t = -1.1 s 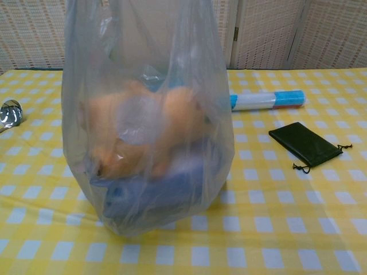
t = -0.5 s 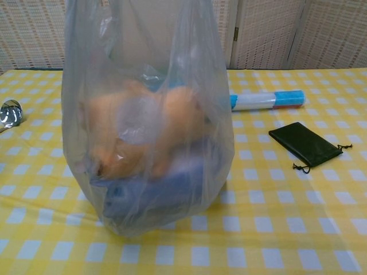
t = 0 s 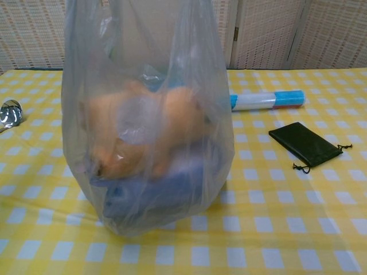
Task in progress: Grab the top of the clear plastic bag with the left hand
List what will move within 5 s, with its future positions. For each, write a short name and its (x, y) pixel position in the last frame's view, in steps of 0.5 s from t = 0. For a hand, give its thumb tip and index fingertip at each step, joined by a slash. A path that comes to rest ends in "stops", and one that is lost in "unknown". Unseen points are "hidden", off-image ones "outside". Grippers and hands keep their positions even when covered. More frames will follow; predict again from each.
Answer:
clear plastic bag with contents: (146, 112) (146, 112) (146, 112) (146, 112) (147, 114) (149, 119) (151, 121) (154, 117) (156, 108) (155, 98) (142, 91)
orange plush toy: (144, 127) (144, 127) (144, 127) (144, 127) (144, 127) (144, 127) (144, 127) (145, 127) (146, 126) (147, 122) (143, 118)
left robot hand: outside (11, 104)/(52, 24) (44, 97)/(94, 18) (89, 99)/(139, 26) (126, 101)/(176, 31) (159, 97)/(209, 29) (190, 78)/(236, 23) (223, 28)/(270, 4) (231, 5)/(274, 1) outside outside

